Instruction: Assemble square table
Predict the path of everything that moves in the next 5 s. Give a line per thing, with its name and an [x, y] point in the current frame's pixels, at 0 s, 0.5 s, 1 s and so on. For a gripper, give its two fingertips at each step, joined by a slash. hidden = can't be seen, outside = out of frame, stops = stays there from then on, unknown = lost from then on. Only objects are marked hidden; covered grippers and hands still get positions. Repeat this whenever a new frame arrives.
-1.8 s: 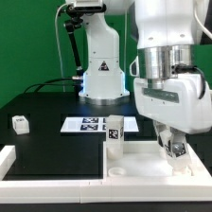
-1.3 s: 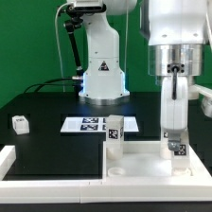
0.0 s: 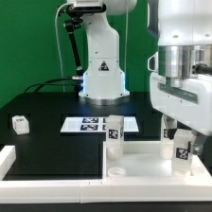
gripper: [176, 139]/[193, 151] [180, 138]/outside [176, 140]/outside [167, 144]/[206, 150] [174, 146]/[192, 150] [170, 145]/[182, 150] [171, 143]/[175, 147] [181, 141]/[180, 144] [175, 141]/[192, 149] [172, 141]/[207, 149] [179, 143]/[198, 148]

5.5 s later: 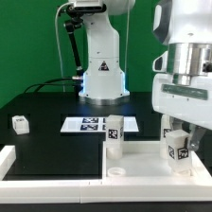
white table leg: [180, 153] [180, 153] [180, 153] [181, 153] [180, 153] [180, 153] [178, 152] [176, 151] [175, 150] [174, 152] [173, 152]
white square tabletop: [147, 162] [147, 162] [147, 162] [146, 162] [147, 162] [147, 162] [145, 162] [142, 161] [140, 161] stops
white table leg: [115, 136] [114, 137] [114, 137] [114, 137] [114, 137] [114, 136] [112, 136] [107, 136] [105, 136] [107, 135] [108, 135]
white table leg: [168, 136] [168, 136] [168, 136] [167, 136] [168, 136] [168, 136] [165, 135] [159, 134] [157, 134] [160, 135] [161, 135]
gripper: [181, 143]/[190, 147] [187, 144]/[187, 147] [183, 143]/[202, 149] [171, 145]/[206, 151] [170, 148]/[202, 152] [174, 148]/[189, 152] [178, 148]/[181, 152] [186, 148]/[185, 151] [177, 148]/[197, 154] [165, 147]/[198, 152] [157, 147]/[196, 150]

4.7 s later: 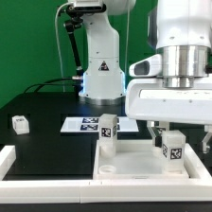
white table leg: [174, 152] [173, 152] [171, 151] [171, 151] [175, 153] [180, 153] [181, 153] [179, 154] stops
white square tabletop: [140, 160] [140, 160] [139, 160] [140, 161] [143, 162] [145, 162] stops
white table leg: [108, 135] [108, 135] [107, 135] [109, 136] [111, 137] [112, 137] stops
white table leg: [161, 135] [161, 135] [160, 135] [162, 136] [164, 136] hidden hidden [166, 136] stops
gripper: [163, 146]/[200, 150] [153, 147]/[193, 149] [159, 148]/[181, 150] [162, 149]/[178, 151] [160, 151]/[169, 154] [169, 155]/[169, 157] [165, 152]/[168, 158] [155, 148]/[181, 152] [153, 148]/[193, 152] [144, 150]/[183, 153] [152, 147]/[191, 146]

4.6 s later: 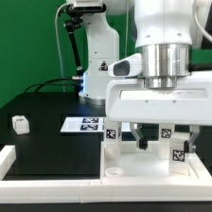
gripper: [147, 148]/[185, 150] [151, 147]/[190, 146] [157, 145]/[194, 146] [164, 149]/[200, 154] [175, 149]/[189, 153] [178, 149]/[185, 156] [184, 150]/[185, 157] [176, 146]/[199, 158] [165, 149]/[203, 155] [170, 150]/[196, 154] [175, 150]/[189, 155]

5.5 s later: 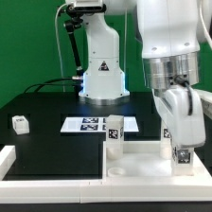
gripper: [178, 149]/[182, 155] [184, 149]/[181, 155] [184, 149]/[181, 155] [178, 145]/[194, 157] [167, 147]/[202, 155] [175, 149]/[190, 154] [175, 149]/[182, 155] [180, 147]/[179, 154] [180, 146]/[176, 156] [175, 136]/[173, 148] [165, 128]/[163, 137]

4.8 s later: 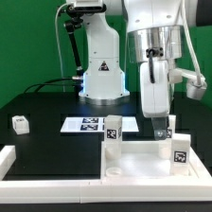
gripper: [165, 127]/[163, 137] [165, 128]/[164, 138] [130, 112]/[134, 118] [103, 103]/[118, 107] [83, 109]/[108, 110] [43, 113]/[72, 114] [40, 114]/[69, 114] [29, 118]/[54, 115] [25, 118]/[49, 115] [29, 130]/[53, 124] [26, 123]/[49, 116]

